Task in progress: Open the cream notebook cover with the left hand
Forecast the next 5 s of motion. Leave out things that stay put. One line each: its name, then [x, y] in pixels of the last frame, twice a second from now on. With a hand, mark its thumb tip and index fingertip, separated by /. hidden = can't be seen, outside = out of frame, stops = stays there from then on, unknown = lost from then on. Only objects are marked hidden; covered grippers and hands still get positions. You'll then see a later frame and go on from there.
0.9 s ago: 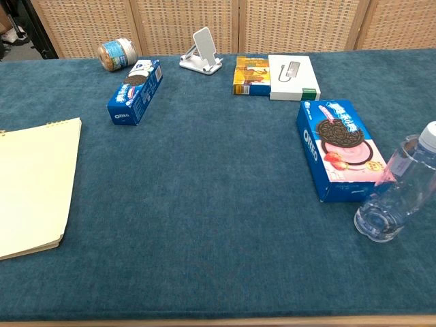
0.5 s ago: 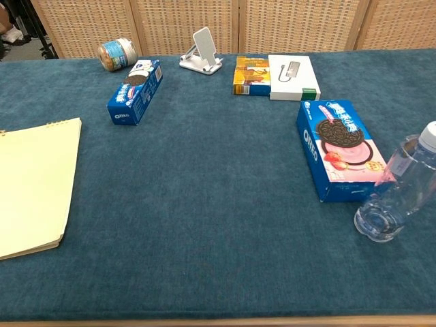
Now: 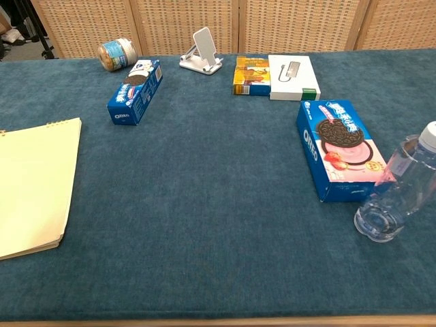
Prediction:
cream spiral notebook: [31, 187] [31, 187] [31, 187] [31, 183] [32, 181] [33, 189] [37, 215] [40, 237] [42, 245] [43, 222] [43, 185]
left hand: outside outside [20, 210]/[20, 179] [12, 221]/[20, 177] [4, 228]/[19, 174] [2, 238]/[21, 178] [1, 271]/[25, 201] [0, 303]/[23, 219] [0, 250]/[16, 172] [3, 131]/[22, 73] [15, 49]/[35, 12]

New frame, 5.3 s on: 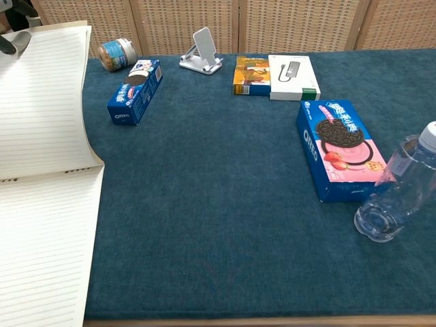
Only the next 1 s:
cream spiral notebook: [44, 176] [44, 177] [46, 198]
left hand: [27, 35]/[36, 15] [23, 46]/[31, 27] [1, 55]/[20, 48]

